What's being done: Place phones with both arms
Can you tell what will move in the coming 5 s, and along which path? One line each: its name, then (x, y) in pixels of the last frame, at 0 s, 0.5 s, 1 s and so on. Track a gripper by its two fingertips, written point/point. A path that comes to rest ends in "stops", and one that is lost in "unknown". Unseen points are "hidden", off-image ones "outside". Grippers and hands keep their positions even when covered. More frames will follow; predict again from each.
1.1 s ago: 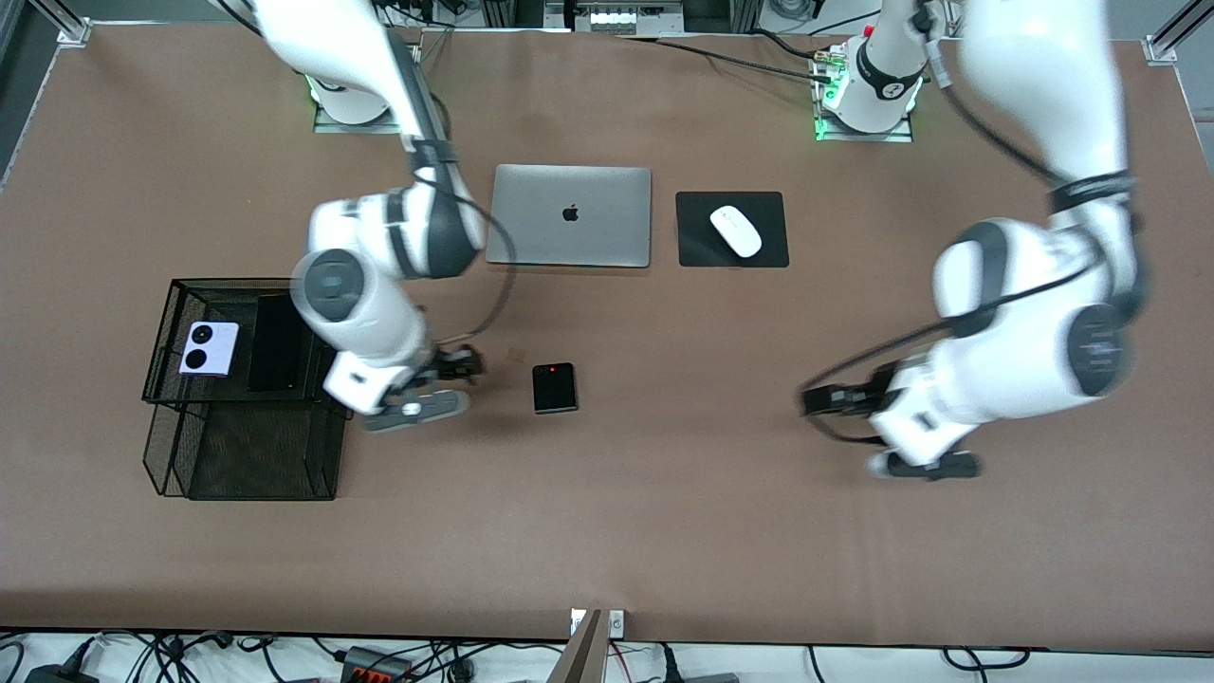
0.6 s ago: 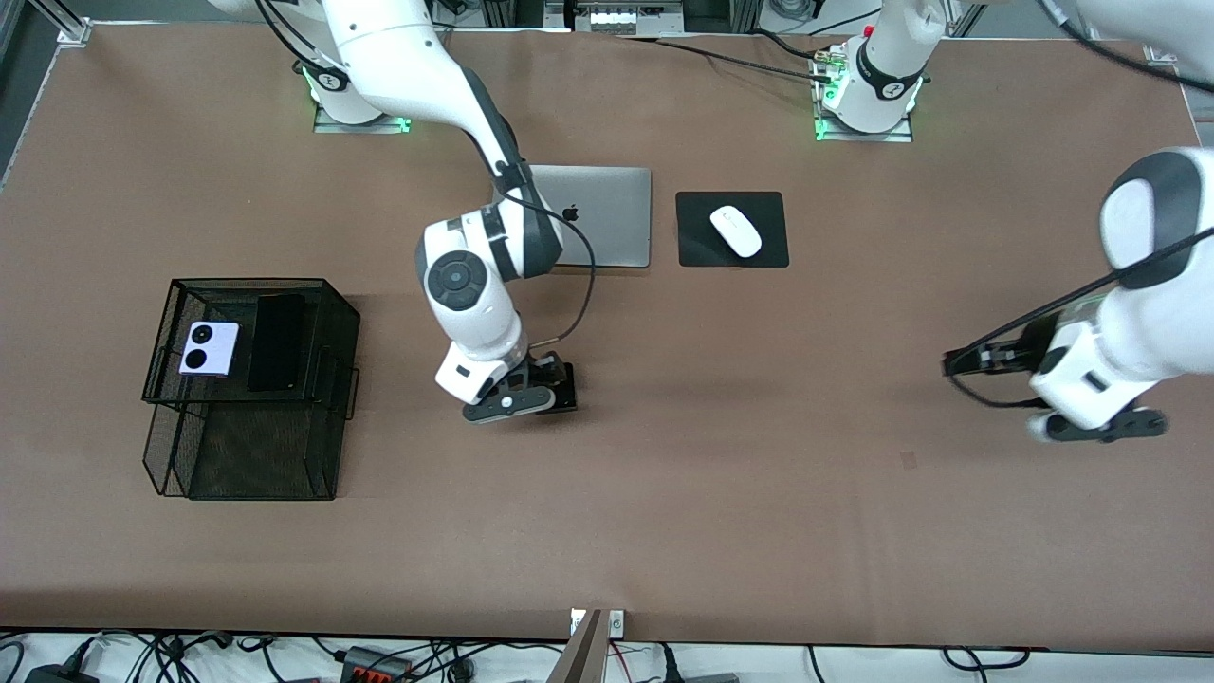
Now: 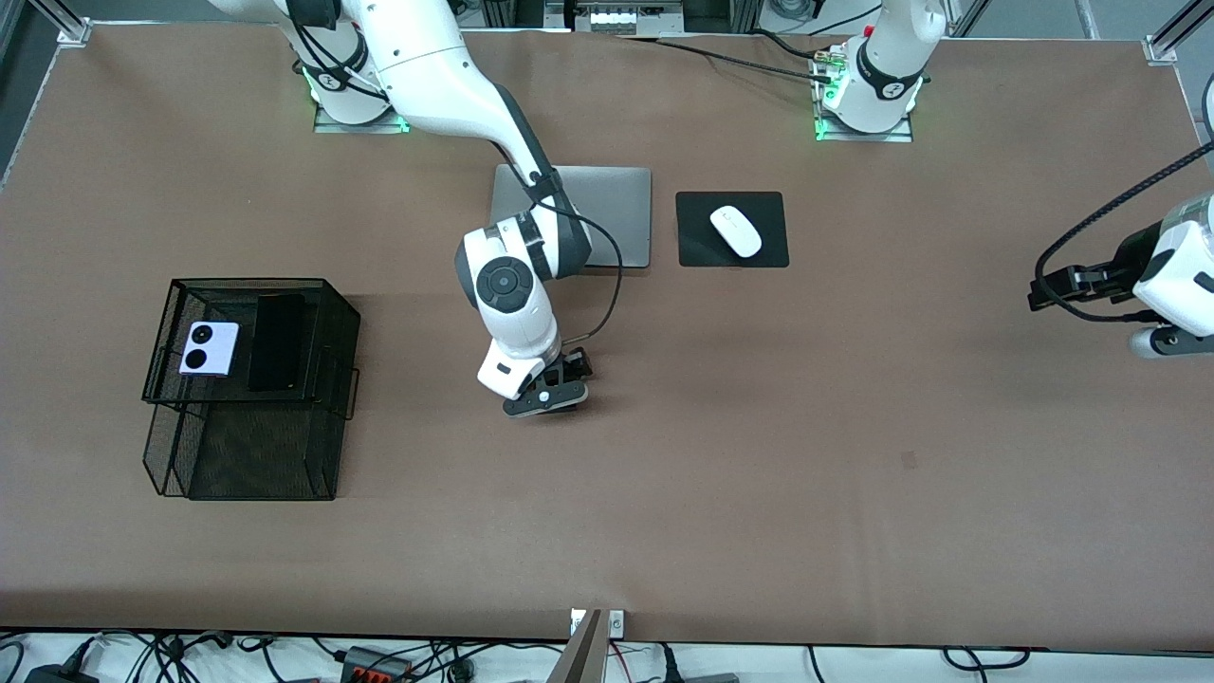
black folded phone: (554, 387) (554, 387) (551, 389) (502, 400) (374, 424) (247, 447) (234, 458) (240, 456) (245, 453) stops
robot's left gripper: (1032, 304)/(1105, 298) (1008, 300)/(1080, 295) (987, 291)/(1058, 288) stops
robot's right gripper: (523, 389)/(572, 377) (528, 389)/(575, 378) (532, 390)/(573, 381) (457, 415)/(503, 411) (312, 421)/(361, 427) (205, 435)/(256, 438) (216, 444)/(266, 443) (216, 453)/(264, 450) (212, 456)/(270, 451) (179, 425)/(240, 420) (166, 386)/(228, 391)

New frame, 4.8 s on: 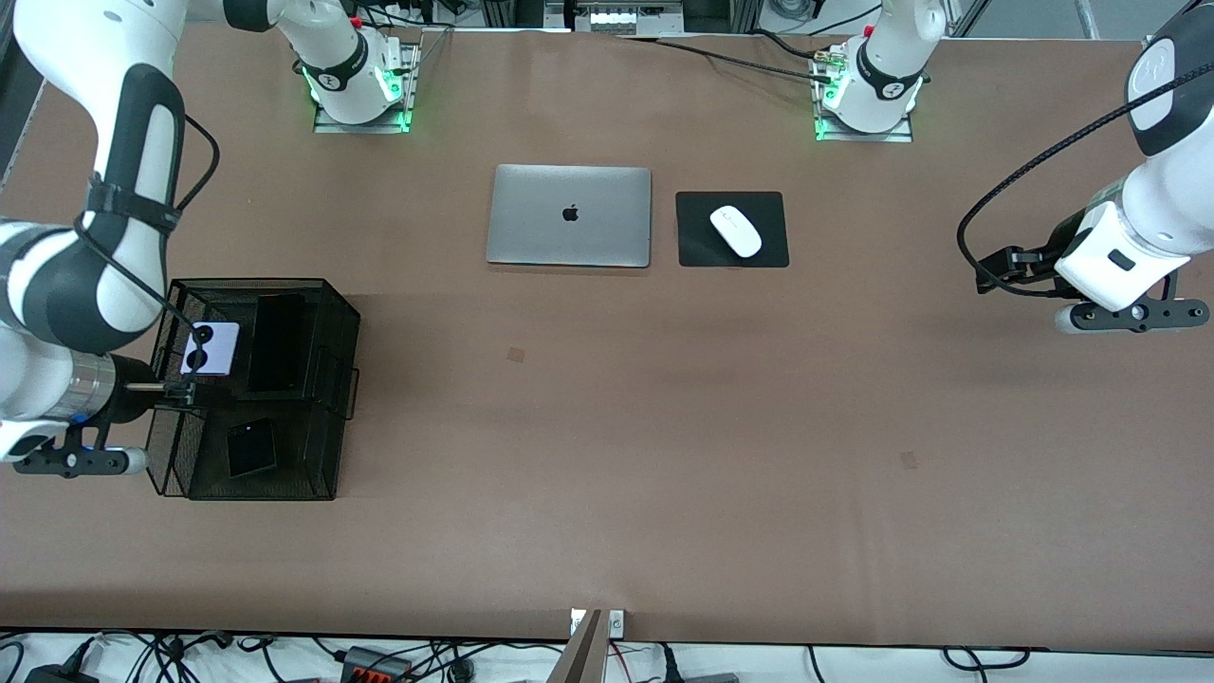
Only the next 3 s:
robot's left gripper: (980, 287)/(1051, 284) (979, 287)/(1050, 284) (979, 287)/(1050, 284) (980, 287)/(1051, 284) (1006, 288)/(1076, 281) (1009, 267)/(1080, 260) (1007, 248)/(1078, 248)
robot's right gripper: (170, 395)/(231, 398) (140, 380)/(205, 385) (134, 380)/(199, 386) (71, 350)/(144, 357) (74, 317)/(147, 324) (97, 289)/(166, 295) (92, 263)/(163, 269)

